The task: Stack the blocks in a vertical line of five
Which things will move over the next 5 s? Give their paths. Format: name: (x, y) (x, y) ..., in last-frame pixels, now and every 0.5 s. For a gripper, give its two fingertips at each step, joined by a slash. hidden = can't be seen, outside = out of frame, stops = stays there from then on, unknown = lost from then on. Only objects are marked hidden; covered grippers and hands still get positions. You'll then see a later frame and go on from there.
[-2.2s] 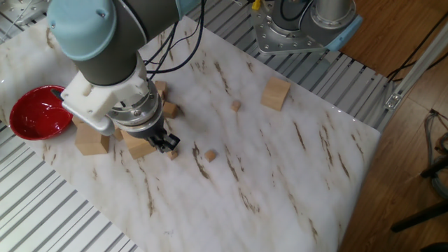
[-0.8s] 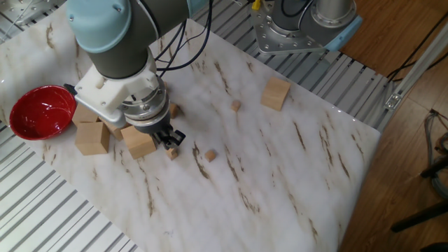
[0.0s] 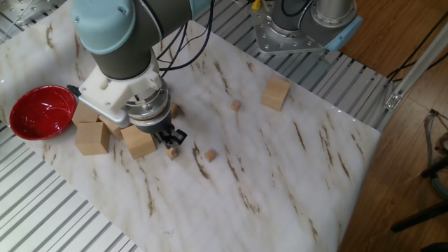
gripper: (170, 145)/(163, 141) (172, 145)/(163, 140) (174, 145)/(162, 139) (175, 145)/(163, 138) (176, 144)/(164, 138) (174, 143)/(161, 137) (177, 144)/(162, 137) (173, 139)/(156, 132) (175, 139)/(158, 130) (187, 147)/(170, 137) (205, 158)/(188, 150)

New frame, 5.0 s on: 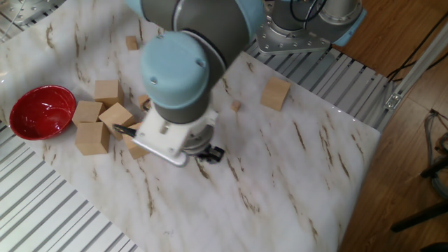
small wooden cube: hidden hidden (210, 155) (211, 155) (213, 153) (211, 150) (208, 149) (205, 148) (196, 148) (184, 148) (173, 145)
gripper: (204, 157)/(187, 149) (217, 162)/(201, 156) (215, 160)/(199, 154) (218, 161)/(203, 156) (223, 156)/(208, 152) (218, 154)/(204, 150) (214, 153)/(205, 150) (211, 151)/(203, 148) (199, 152)/(192, 149) (188, 149)/(181, 146) (175, 144)/(170, 140)

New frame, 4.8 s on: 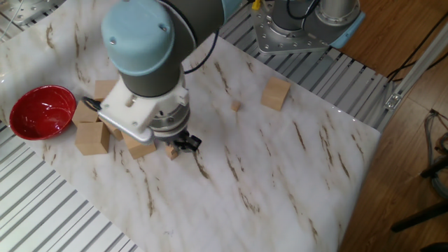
small wooden cube: (174, 146) (169, 142) (163, 137) (163, 136) (165, 137) stops
gripper: (178, 146)/(173, 143) (170, 139)/(164, 136) (167, 137)/(161, 133) (168, 138)/(162, 134) (169, 139)/(163, 135) (170, 139)/(164, 136) stops

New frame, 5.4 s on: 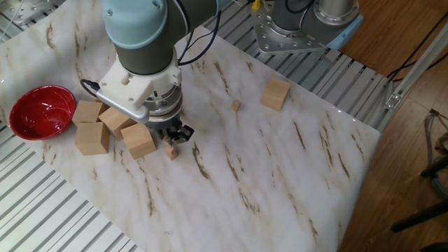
small wooden cube: (168, 138) (169, 138) (170, 136) (183, 138) (193, 138) (197, 137) stops
gripper: (172, 140)/(166, 137) (173, 140)/(167, 136) (175, 140)/(166, 136) (176, 140)/(165, 135) (178, 140)/(165, 134) (178, 138)/(165, 132) (186, 134)/(175, 128) (200, 139)/(189, 133) (206, 142)/(189, 135) (212, 142)/(196, 136) (206, 140)/(190, 134)

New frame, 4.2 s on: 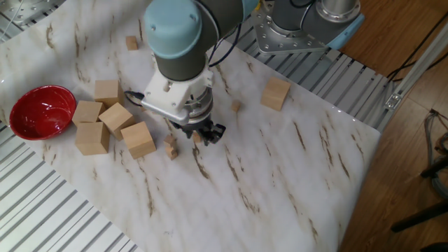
small wooden cube: (197, 137) (197, 137) (197, 137) (196, 138) (195, 140) (196, 141) (193, 139) (187, 136) (182, 135) (173, 135) (167, 137)
gripper: (208, 142)/(192, 135) (210, 142)/(195, 136) (205, 140)/(189, 135) (202, 143)/(190, 139) (199, 145)/(191, 142) (201, 146)/(192, 142) (199, 143)/(191, 139) (190, 139)/(183, 136) (184, 137)/(184, 136) (175, 134)/(174, 133) (168, 137)/(167, 136)

